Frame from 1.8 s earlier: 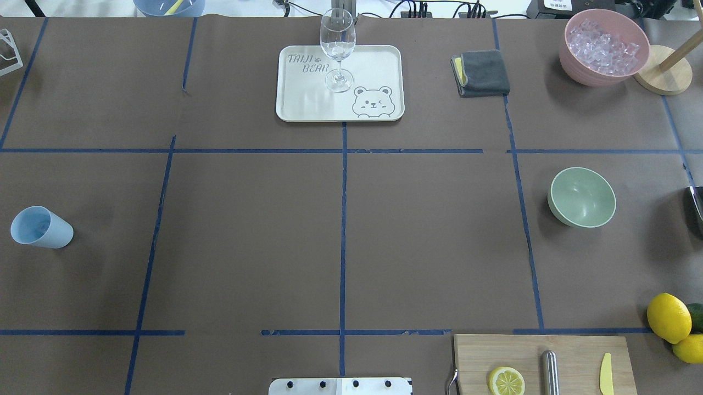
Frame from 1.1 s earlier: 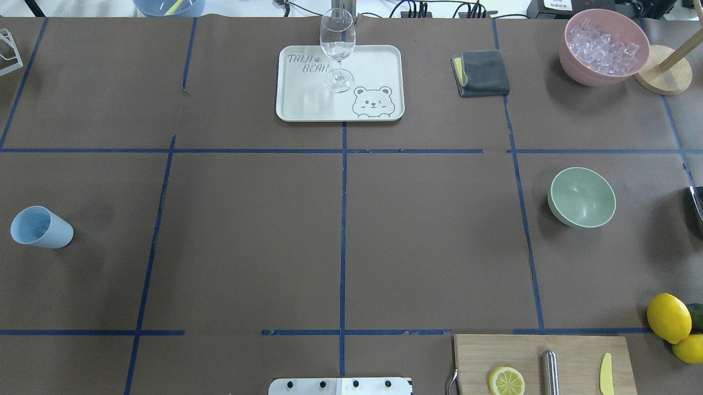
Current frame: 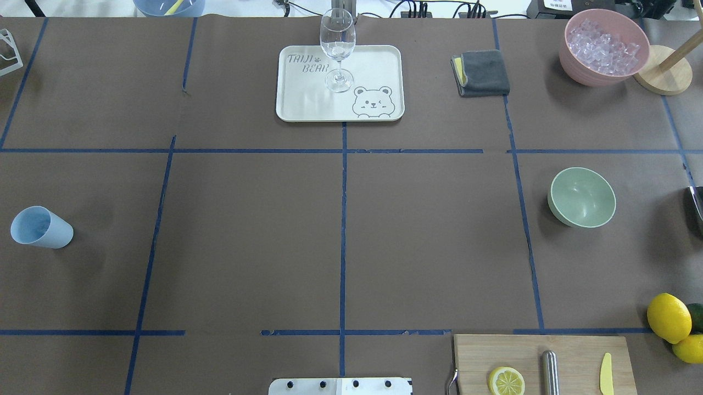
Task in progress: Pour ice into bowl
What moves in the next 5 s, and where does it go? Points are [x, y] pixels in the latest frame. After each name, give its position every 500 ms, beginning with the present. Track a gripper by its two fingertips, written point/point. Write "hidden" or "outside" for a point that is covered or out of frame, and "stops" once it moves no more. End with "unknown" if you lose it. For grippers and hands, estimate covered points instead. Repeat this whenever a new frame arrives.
green bowl: [581, 198] [581, 198] [581, 198] [581, 198] [573, 197] [551, 194] [529, 191] [449, 209] [361, 226] [291, 220] [279, 226]
robot's right gripper: outside [680, 192]/outside [613, 187]/[650, 182] [590, 189]/[625, 187] [590, 196]/[618, 195] [603, 201]/[606, 200] [570, 194]/[572, 194] [467, 217]/[469, 218] [381, 239]/[383, 240] [324, 234]/[326, 235] [310, 240]/[312, 241]

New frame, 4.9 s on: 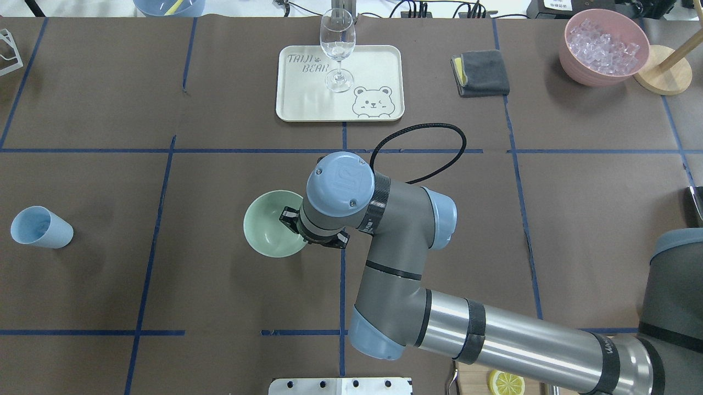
green bowl: [278, 224] [286, 234] stops
robot's left gripper: outside outside outside outside outside outside/[17, 229] outside/[35, 247] outside/[42, 249] [6, 254]/[50, 249] [6, 247]/[50, 244] [11, 241]/[56, 240]
robot's right gripper: [311, 237]/[313, 238] [316, 247]/[319, 248] [313, 237]/[331, 244] [349, 196]/[390, 216] [434, 184]/[477, 200] stops

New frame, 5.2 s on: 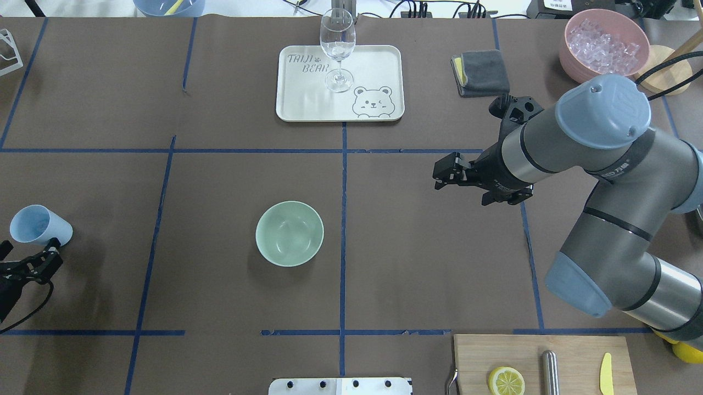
light blue cup: [41, 226] [40, 224] [41, 224] [42, 224] [40, 224] [38, 221] [40, 218] [72, 197] [104, 176] [153, 178] [206, 187]
ice cubes: hidden hidden hidden hidden hidden hidden hidden hidden [112, 176] [155, 180] [206, 188]
robot's left gripper: [14, 238]/[58, 237] [19, 232]/[64, 231] [28, 229]/[72, 227] [28, 226]/[71, 224] [23, 219]/[67, 216] [24, 220]/[67, 216] [32, 216]/[64, 213] [50, 190]/[82, 192] [106, 166]/[138, 173] [162, 163]/[196, 177] [214, 174]/[243, 192]

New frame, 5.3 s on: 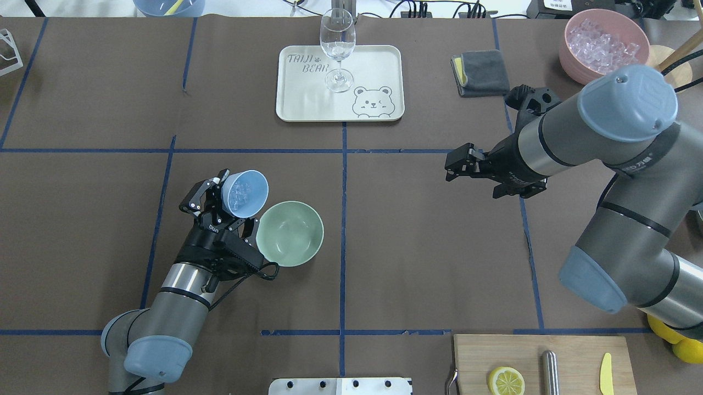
light blue cup: [243, 194] [245, 195] [244, 201] [244, 204] [256, 203] [248, 199] [198, 198] [125, 205] [81, 211] [48, 215] [44, 218]
ice cubes: [239, 195] hidden hidden [290, 236] stops
robot's left gripper: [228, 171]/[251, 192] [236, 171]/[245, 192] [243, 176]/[238, 196] [248, 181]/[235, 199] [264, 181]/[246, 198] [254, 172]/[241, 190] [189, 172]/[206, 193] [115, 189]/[149, 202] [70, 206]/[102, 211] [43, 214]/[73, 213] [38, 216]/[68, 216]
robot's right gripper: [450, 177]/[493, 192] [449, 177]/[492, 192] [449, 176]/[492, 192] [454, 177]/[497, 193] [456, 176]/[499, 193] [459, 172]/[501, 190] [465, 172]/[507, 190] [463, 176]/[505, 193] stops

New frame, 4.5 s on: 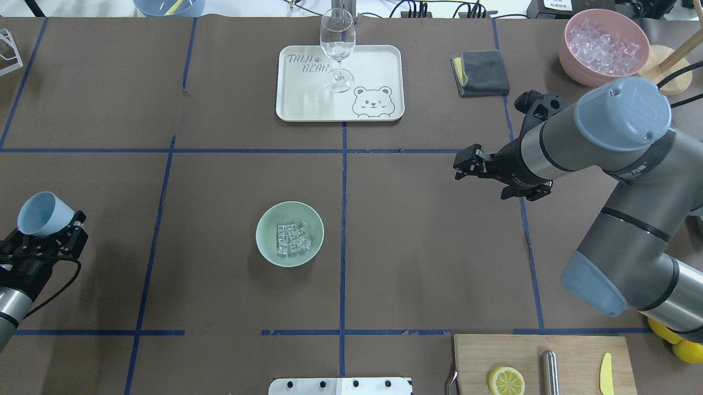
light blue cup: [48, 215] [44, 218] [41, 220] [41, 223] [44, 225] [45, 226] stops
robot's left gripper: [44, 214]/[74, 213] [38, 216]/[68, 215] [39, 218]/[70, 218] [42, 220]/[73, 220] [44, 221]/[74, 221] [36, 223]/[79, 224] [28, 230]/[71, 233] [17, 251]/[58, 258] [5, 275]/[41, 290] outside outside
robot's right gripper: [459, 176]/[501, 194] [458, 177]/[500, 195] [454, 181]/[496, 197] [450, 182]/[492, 198] [448, 183]/[490, 199] [444, 182]/[486, 198] [442, 181]/[484, 197] [440, 180]/[483, 196] [426, 189]/[469, 204] [367, 234]/[411, 248] [318, 249]/[361, 262]

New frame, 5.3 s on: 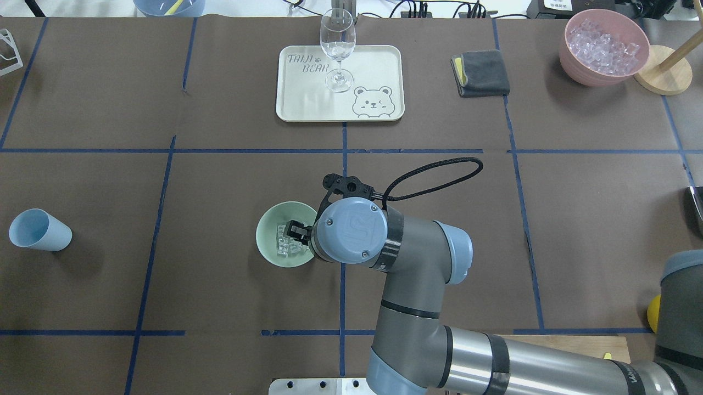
green bowl: [290, 234] [290, 234] [290, 233] [302, 216] [374, 189] [451, 181] [547, 209] [602, 214] [602, 212] [599, 211] [595, 210]
ice cubes: [293, 238] [293, 238] [294, 238] [304, 222] [372, 197] [444, 191] [535, 216] [587, 223] [587, 220] [584, 218] [582, 216]
robot's right gripper: [304, 238]/[345, 251] [304, 230]/[340, 243] [316, 238]/[328, 242] [326, 232]/[328, 232] [406, 197]/[408, 198] [501, 187]/[503, 187] [574, 212]/[576, 212] [622, 214]/[625, 214] [625, 214]/[627, 214] [614, 208]/[617, 208] [611, 208]/[615, 208]

